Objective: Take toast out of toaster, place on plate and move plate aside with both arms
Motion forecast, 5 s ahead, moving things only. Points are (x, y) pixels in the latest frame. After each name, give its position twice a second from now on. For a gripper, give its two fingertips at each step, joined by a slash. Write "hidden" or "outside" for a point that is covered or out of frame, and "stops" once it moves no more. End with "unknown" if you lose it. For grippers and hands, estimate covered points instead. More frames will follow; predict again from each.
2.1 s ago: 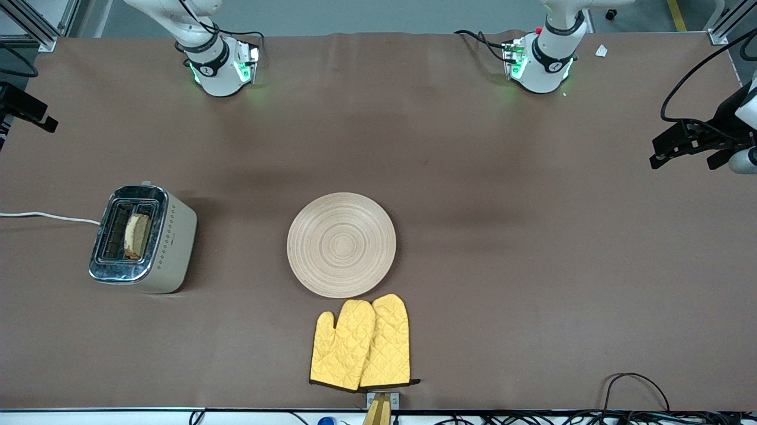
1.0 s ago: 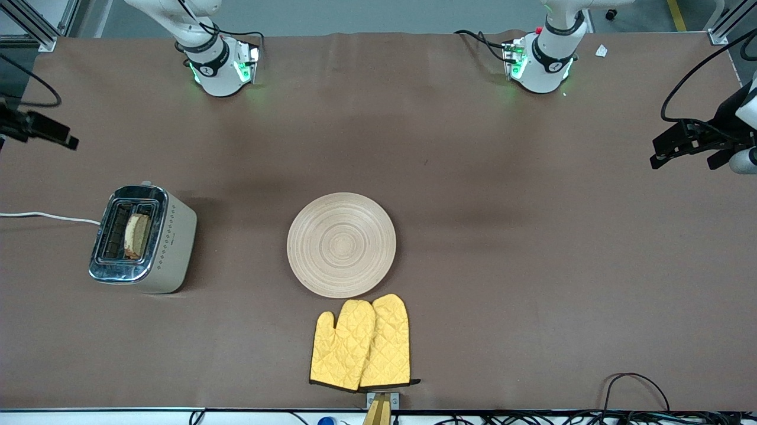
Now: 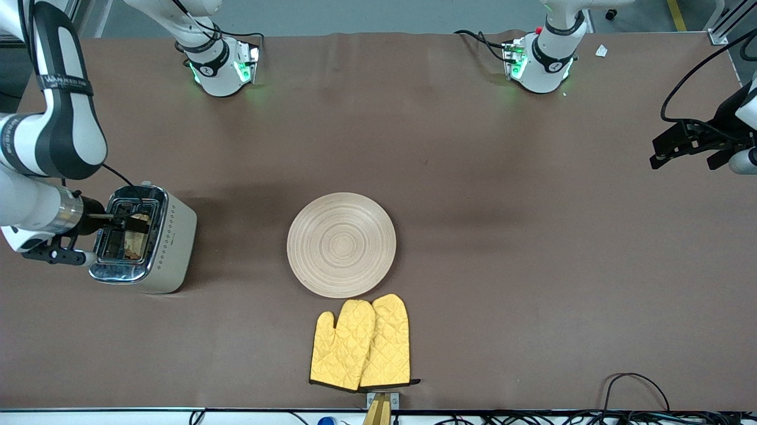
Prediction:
slice of toast: (138, 236) (138, 236) (131, 234) (133, 221) (209, 218) (296, 226) (343, 234) (336, 242) (328, 245) stops
robot's left gripper: (654, 165)/(707, 165) (654, 165)/(707, 165) (654, 165)/(707, 165) (655, 165)/(707, 165) (656, 166)/(708, 166) (655, 166)/(707, 166) (640, 171)/(689, 172) (564, 187)/(600, 193) (501, 218)/(528, 220) (441, 241)/(465, 237) (397, 236)/(419, 233)
robot's right gripper: (109, 225)/(145, 229) (124, 231)/(142, 234) (120, 229)/(125, 230) (95, 210)/(100, 211) (201, 201)/(205, 202) (294, 219)/(297, 221) (331, 225)/(334, 226) (327, 233)/(330, 234) (307, 237)/(309, 237) (292, 226)/(306, 231) (244, 217)/(268, 225)

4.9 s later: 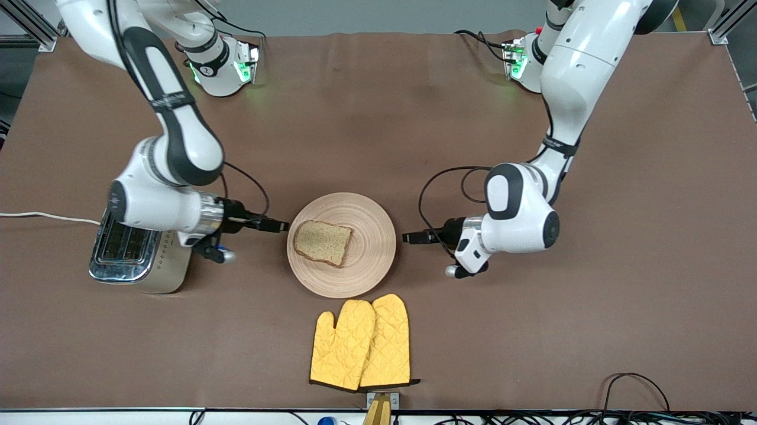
slice of toast: (323, 243) (323, 243) (322, 244) (320, 244) (326, 247) (358, 254) (421, 253) (464, 244) (506, 246) (532, 248) (534, 248)
round wooden plate: (342, 244) (342, 244) (341, 245) (339, 246) (345, 250) (377, 257) (440, 257) (486, 248) (529, 249) (556, 249) (556, 250)
robot's left gripper: (403, 238)/(426, 234) (388, 236)/(409, 235) (376, 234)/(397, 232) (378, 236)/(388, 235) (380, 238)/(383, 238) (421, 251)/(424, 251) (484, 249)/(486, 249) (531, 243)/(532, 244) (577, 244)/(578, 245) (601, 237)/(602, 238) (619, 234)/(621, 238)
robot's right gripper: (262, 219)/(285, 226) (167, 203)/(199, 208) (85, 180)/(126, 182) (35, 143)/(82, 147) (11, 110)/(62, 115) (16, 111)/(67, 116) (16, 110)/(67, 115) (18, 109)/(68, 114) (20, 108)/(70, 113) (35, 105)/(85, 111) (36, 105)/(86, 111)

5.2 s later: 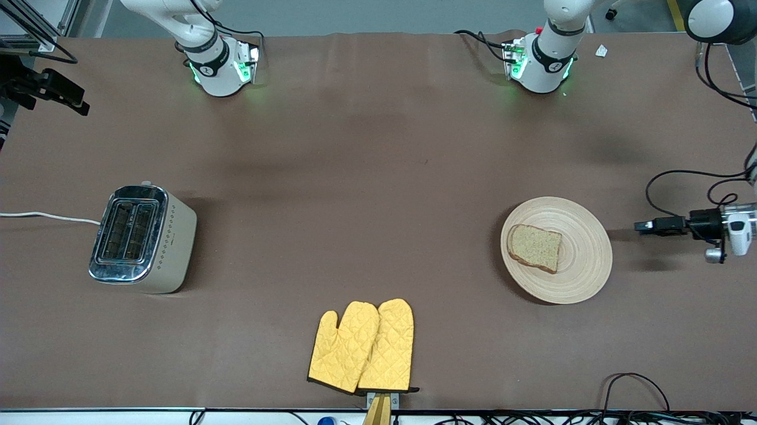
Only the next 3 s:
robot's left gripper: (635, 228)/(639, 232) (671, 235)/(690, 245) (657, 230)/(696, 244) (617, 191)/(662, 199) (613, 163)/(661, 172) (619, 169)/(669, 178) (620, 173)/(671, 181)

